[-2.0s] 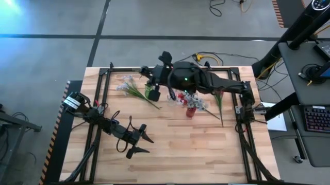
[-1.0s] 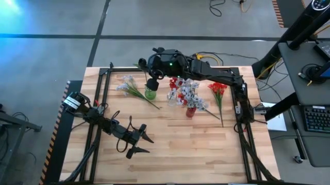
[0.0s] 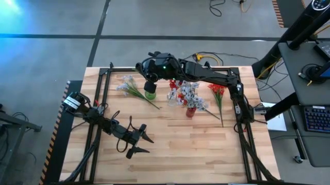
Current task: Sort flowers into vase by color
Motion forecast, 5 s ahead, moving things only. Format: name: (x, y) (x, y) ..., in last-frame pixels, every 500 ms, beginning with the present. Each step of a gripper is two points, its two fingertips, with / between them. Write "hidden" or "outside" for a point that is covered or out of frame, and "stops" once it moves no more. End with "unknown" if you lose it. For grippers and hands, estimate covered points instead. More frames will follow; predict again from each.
black tulip: (142, 73) (142, 76) (142, 77) (142, 77) (142, 79) (141, 81) stops
robot's right gripper: (141, 73)/(141, 72) (141, 75)/(141, 75) (140, 75)/(140, 75) (140, 75)/(140, 75) (141, 76)/(141, 74) (140, 78)/(142, 73) (140, 76)/(142, 70) (142, 78)/(144, 70) (153, 104)/(154, 95) (180, 131)/(181, 123) (190, 140)/(192, 132)

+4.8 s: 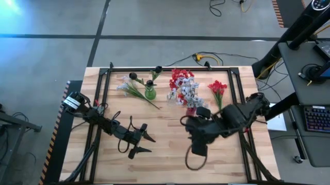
robot's left gripper: (155, 143)/(152, 151) (156, 143)/(152, 152) (156, 143)/(152, 152) (156, 143)/(152, 152) (156, 143)/(153, 152) (158, 142)/(155, 151) (150, 120)/(151, 129) (148, 119)/(149, 127) stops
robot's right gripper: (189, 138)/(190, 129) (191, 139)/(192, 131) (203, 123)/(206, 116) (212, 118)/(216, 113) (213, 118)/(217, 113) (212, 117)/(217, 112) (211, 114)/(214, 109) (208, 115)/(211, 110) (208, 116)/(210, 111) (208, 115)/(211, 110) (209, 113)/(212, 108)

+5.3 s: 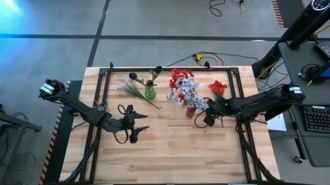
red flower bunch: (192, 102) (192, 102) (192, 102) (192, 102) (193, 102) (199, 100) (200, 100) (200, 100) (200, 98) (202, 91) (207, 78)
robot's right gripper: (207, 113)/(210, 108) (207, 111)/(211, 106) (207, 112)/(210, 107) (208, 112)/(210, 109) (209, 111)/(209, 111) (210, 114)/(211, 113) (208, 114)/(211, 112) (208, 114)/(211, 112) (209, 112)/(209, 112) (209, 107)/(210, 107) (212, 98)/(212, 98)

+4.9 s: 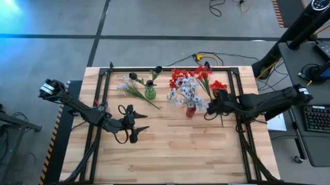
red flower bunch: (205, 81) (211, 68) (205, 59) (193, 56) (180, 61) (178, 68) (155, 91) (143, 129) (147, 142) (166, 142) (159, 145)
robot's left gripper: (148, 117)/(149, 126) (148, 117)/(149, 126) (149, 121)/(150, 129) (151, 126)/(152, 134) (153, 122)/(155, 131) (155, 114)/(158, 122) (147, 108)/(150, 118) (147, 123)/(146, 133) (145, 131)/(142, 142) (151, 133)/(149, 144) (158, 138)/(156, 149)
robot's right gripper: (211, 100)/(211, 100) (212, 90)/(212, 90) (209, 84)/(209, 84) (202, 79)/(202, 79) (189, 86)/(189, 86) (187, 90)/(187, 90) (166, 109)/(166, 109) (159, 134)/(159, 134) (161, 143)/(161, 143) (164, 142)/(164, 142) (156, 144)/(156, 144)

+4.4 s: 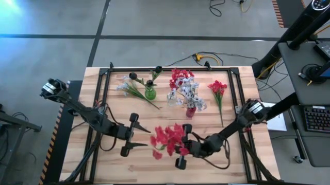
red flower bunch: (167, 141) (160, 145) (153, 149) (153, 147) (160, 145) (164, 144) (162, 143) (158, 142) (158, 128) (157, 111) (157, 106)
robot's left gripper: (150, 134)/(147, 145) (157, 137)/(155, 148) (159, 142)/(157, 148) (158, 143)/(158, 143) (157, 139)/(157, 139) (157, 137)/(157, 137) (157, 137)/(157, 137) (156, 134)/(156, 139) (150, 120)/(150, 130) (139, 111)/(140, 121) (132, 102)/(134, 112)
robot's right gripper: (166, 142)/(166, 142) (156, 143)/(156, 143) (154, 144)/(154, 144) (155, 142)/(155, 142) (157, 142)/(160, 135) (156, 142)/(159, 135) (155, 139)/(156, 139) (156, 137)/(156, 136) (161, 123)/(161, 122) (162, 107)/(162, 107) (163, 105)/(163, 105)

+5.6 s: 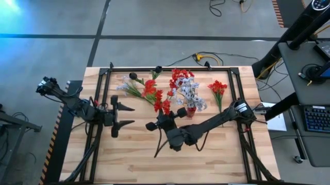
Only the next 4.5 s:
red flower bunch: (157, 98) (158, 93) (158, 87) (159, 85) (160, 85) (161, 85) (162, 85) (162, 84) stops
robot's left gripper: (135, 111)/(135, 121) (128, 106)/(128, 116) stops
robot's right gripper: (161, 103)/(161, 103) (161, 97)/(162, 97) (162, 90)/(162, 90) (163, 88)/(164, 88) (164, 88)/(165, 88) (165, 88)/(166, 88) (166, 88)/(166, 88) stops

